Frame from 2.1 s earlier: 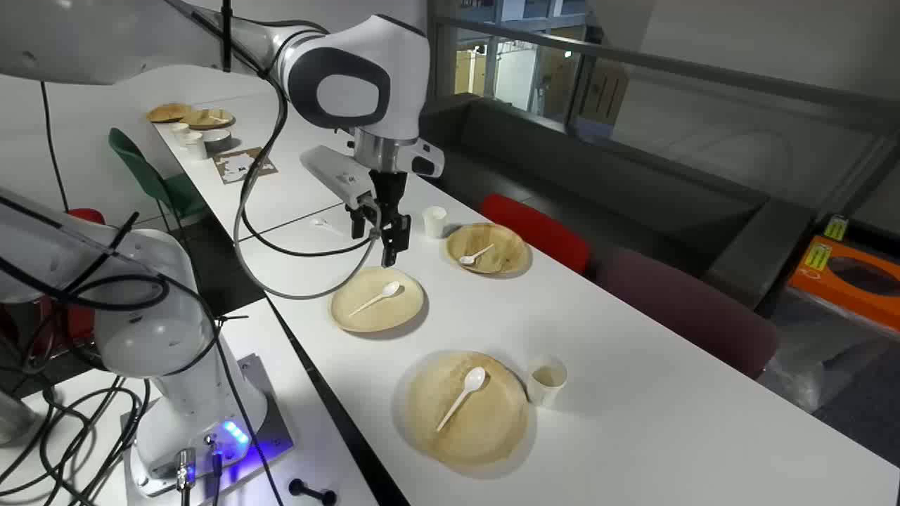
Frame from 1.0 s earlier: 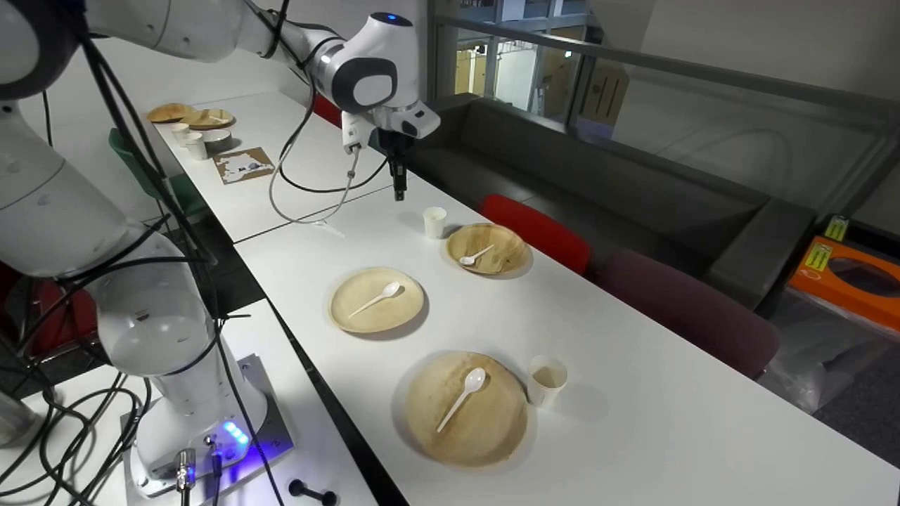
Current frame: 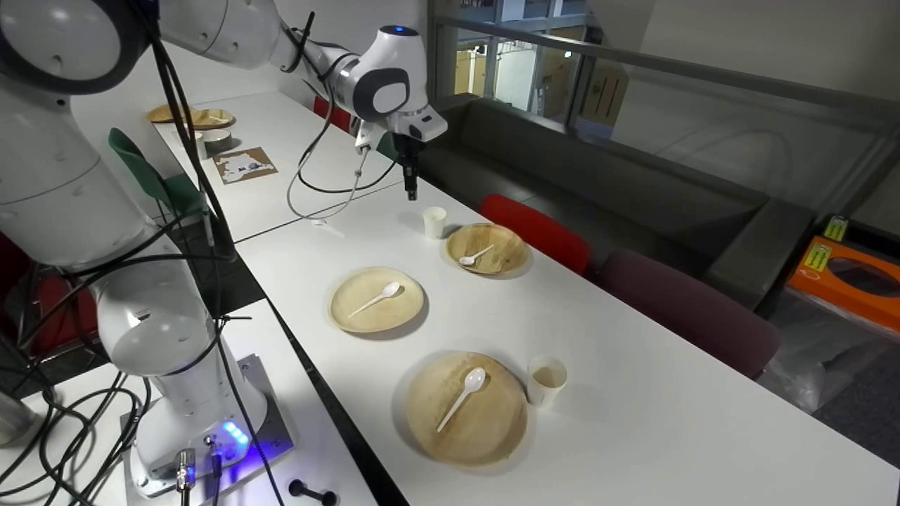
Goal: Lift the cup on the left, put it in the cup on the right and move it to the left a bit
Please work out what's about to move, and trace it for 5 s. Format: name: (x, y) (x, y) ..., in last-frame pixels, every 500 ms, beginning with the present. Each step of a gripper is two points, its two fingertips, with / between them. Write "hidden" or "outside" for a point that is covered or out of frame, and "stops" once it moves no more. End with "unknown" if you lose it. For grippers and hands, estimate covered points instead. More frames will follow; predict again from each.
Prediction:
white paper cup: (435, 222) (435, 222) (435, 222) (435, 222) (435, 222) (434, 222) (431, 225) (434, 213) (447, 202) (463, 204) (468, 233)
gripper: (415, 199)/(415, 177) (420, 202)/(424, 183) (423, 206)/(428, 189) (436, 212)/(440, 196) (432, 225)/(436, 211) (429, 232)/(431, 219) (429, 233)/(428, 227) (434, 216)/(434, 216) (455, 189)/(454, 189) (468, 202)/(468, 201) (470, 237)/(470, 236)

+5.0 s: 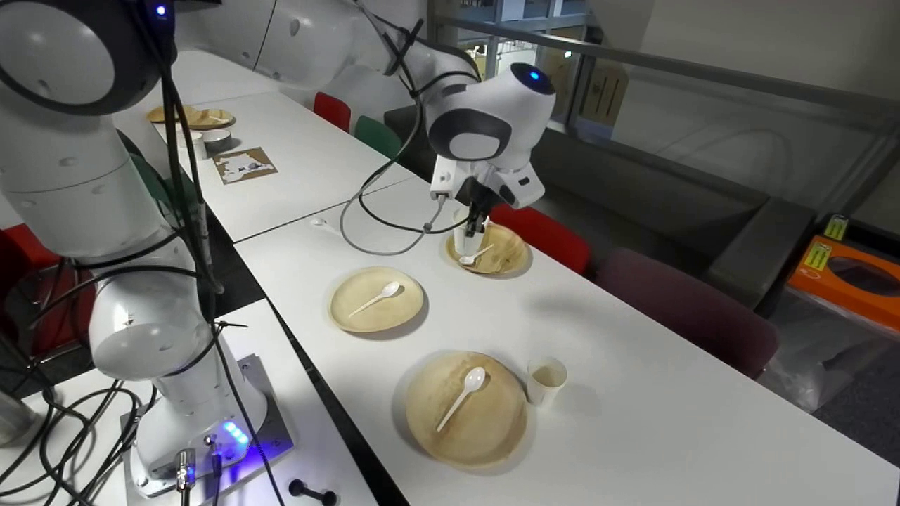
white paper cup: (468, 233) (485, 270) (508, 297) (536, 328) (551, 332) (552, 338) (556, 343) (556, 348) (554, 356) (545, 358) (543, 357)
white paper cup: (546, 381) (546, 381) (546, 381) (546, 381) (546, 381) (546, 381) (546, 381) (546, 381) (546, 381) (539, 377) (539, 364)
gripper: (470, 237)/(470, 236) (480, 276)/(481, 274) (501, 301)/(502, 299) (528, 330)/(529, 329) (537, 325)/(539, 325) (539, 330)/(541, 330) (543, 336)/(544, 336) (544, 339)/(546, 339) (541, 347)/(543, 347) (532, 350)/(534, 350) (530, 347)/(532, 347)

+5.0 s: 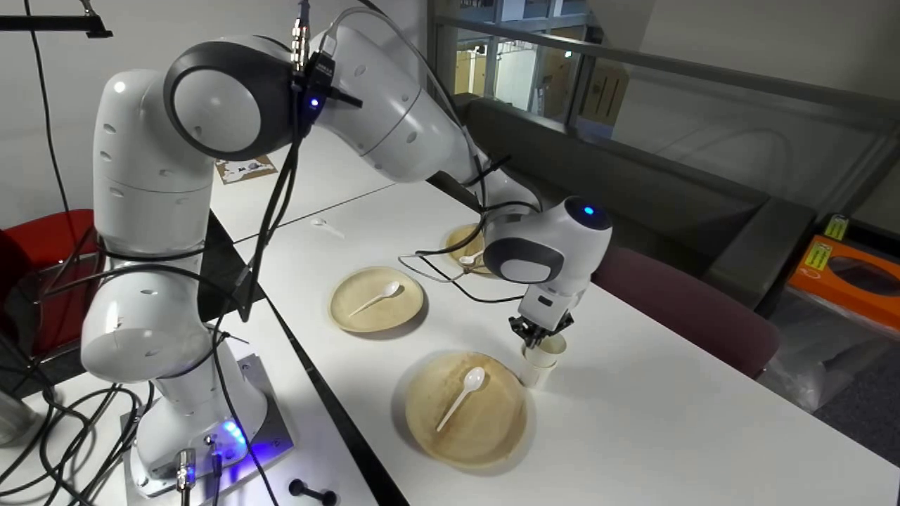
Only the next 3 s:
white paper cup: (543, 357) (543, 339) stops
white paper cup: (539, 364) (542, 343) stops
gripper: (530, 347)/(532, 347) (531, 334)/(533, 334) (519, 327)/(536, 322) (523, 295)/(554, 279) (484, 234)/(507, 212) (410, 179)/(426, 159) (408, 179)/(424, 159)

